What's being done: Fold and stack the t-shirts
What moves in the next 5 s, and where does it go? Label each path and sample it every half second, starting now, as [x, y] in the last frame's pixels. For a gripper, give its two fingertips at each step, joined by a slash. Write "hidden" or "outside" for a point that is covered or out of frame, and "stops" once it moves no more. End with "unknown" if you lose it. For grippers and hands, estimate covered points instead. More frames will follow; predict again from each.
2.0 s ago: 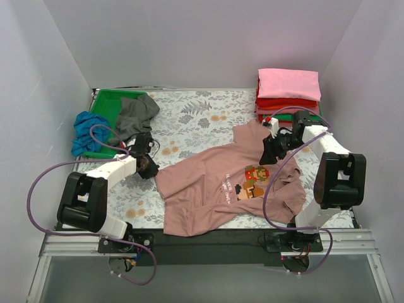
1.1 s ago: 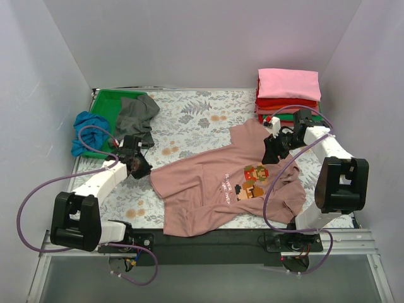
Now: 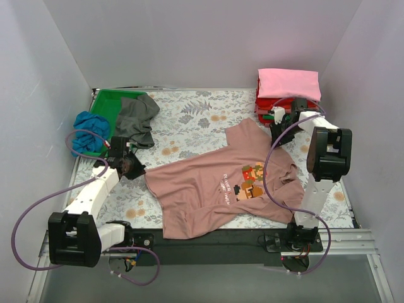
dusty pink t-shirt with pixel-art print: [229, 182] [228, 188] [228, 189] [228, 189] [228, 188] [228, 187] [227, 183] [221, 163] [235, 112] [235, 152] [228, 180]
robot's left gripper: [143, 172]/[144, 171] [144, 172]/[145, 171] [145, 178]/[146, 177] [145, 179]/[146, 178] [145, 179]/[146, 178] [145, 179]/[146, 178] [144, 169]/[145, 168] [135, 129]/[136, 128] [100, 83]/[101, 82] [61, 88]/[62, 89] [134, 111]/[135, 110]
robot's right gripper: [272, 147]/[275, 146] [284, 168]/[284, 167] [267, 137]/[274, 133] [259, 138]/[266, 134] [261, 135]/[268, 131] [264, 133]/[264, 133] [268, 116]/[268, 116] [285, 86]/[285, 86] [353, 44]/[353, 44] outside [300, 66]/[300, 66]

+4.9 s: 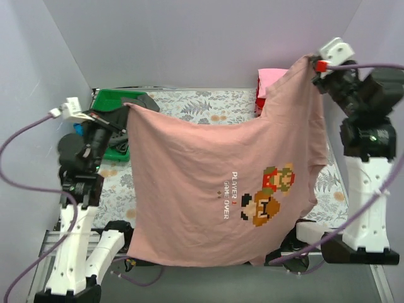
dusty pink t-shirt with pixel-art print: [229, 181] [222, 171] [221, 161] [220, 166] [220, 169] [220, 168] [220, 168] [220, 171] [220, 173] stops
robot's left gripper: [126, 105]/[127, 104] [152, 122]/[153, 121] [150, 112]/[152, 111] [153, 116]/[155, 115] [153, 118]/[154, 118] [148, 118]/[149, 117] [146, 122]/[147, 122] [147, 125]/[149, 125] [148, 132]/[149, 132] [148, 135]/[149, 135] [146, 137]/[148, 137]
robot's right gripper: [312, 56]/[312, 56] [271, 90]/[271, 90] [271, 82]/[271, 82] [277, 102]/[277, 102] [274, 110]/[274, 110] [275, 108]/[275, 108] [279, 109]/[279, 109] [280, 116]/[280, 116] [279, 123]/[279, 123] [279, 130]/[279, 130] [277, 134]/[277, 134]

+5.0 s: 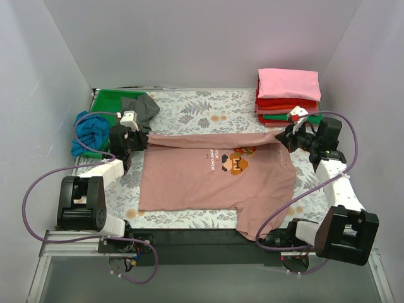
robot's left gripper: [146, 137]/[148, 137] [141, 145]/[146, 144] [131, 146]/[144, 142] [134, 150]/[146, 147] [135, 153]/[148, 150] [137, 154]/[149, 151] [137, 154]/[149, 151] [137, 153]/[149, 151] [137, 153]/[150, 151] [140, 154]/[151, 151] [147, 158]/[156, 155]
robot's right gripper: [276, 135]/[276, 135] [277, 141]/[277, 141] [277, 149]/[277, 149] [276, 159]/[276, 159] [275, 170]/[282, 161] [257, 158]/[264, 151] [253, 157]/[260, 152] [257, 154]/[257, 154] [246, 174]/[247, 172] [271, 140]/[274, 137] [281, 139]/[287, 137]

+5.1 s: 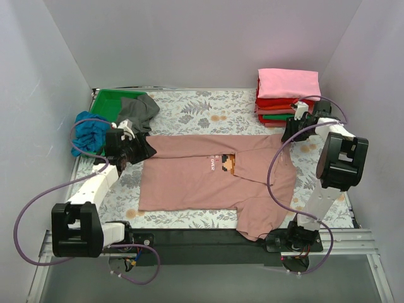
dusty pink t-shirt with pixel-art print: [220, 176] [220, 176] [220, 176] [228, 173] [231, 165] [232, 164] stops
robot's left gripper: [147, 155]/[155, 151] [149, 146]/[157, 142] [154, 141]/[159, 138] [162, 139]/[165, 137] [164, 131]/[167, 129] [142, 110]/[160, 106] [152, 177]/[163, 166] [148, 205]/[159, 191] stops
robot's right gripper: [282, 140]/[288, 139] [281, 139]/[286, 139] [283, 136]/[283, 136] [295, 135]/[295, 135] [298, 121]/[301, 121] [294, 129]/[306, 125] [256, 194]/[256, 179] [268, 205]/[268, 190] [281, 223]/[273, 209] [266, 198]/[266, 198] [259, 176]/[261, 162]

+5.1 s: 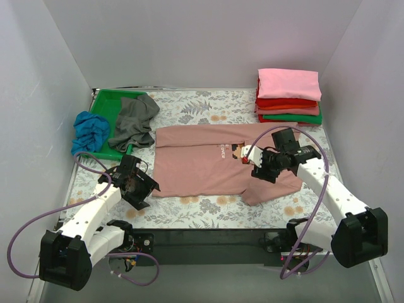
robot's left gripper: [148, 204]/[158, 190] [148, 204]/[158, 190] [148, 203]/[159, 189] [148, 203]/[158, 189] [154, 199]/[156, 194] [152, 202]/[156, 195] [153, 196]/[155, 193] [152, 192]/[153, 191] stops
robot's right gripper: [260, 178]/[261, 164] [256, 179]/[259, 168] [256, 176]/[257, 174] [263, 171]/[263, 171] [272, 177]/[272, 177] [276, 174]/[276, 174] [277, 175]/[277, 175] [286, 163]/[286, 163] [274, 183]/[274, 183] [283, 204]/[283, 196] [270, 187]/[274, 178]

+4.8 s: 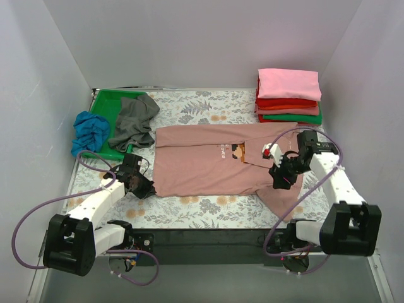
robot's right gripper: [273, 187]/[276, 178] [268, 189]/[270, 183] [270, 190]/[270, 190] [257, 221]/[252, 212] [281, 222]/[279, 212] [284, 221]/[282, 217] [281, 211]/[281, 211] [272, 180]/[272, 180] [286, 192]/[289, 186] [283, 201]/[288, 194] [284, 198]/[284, 198]

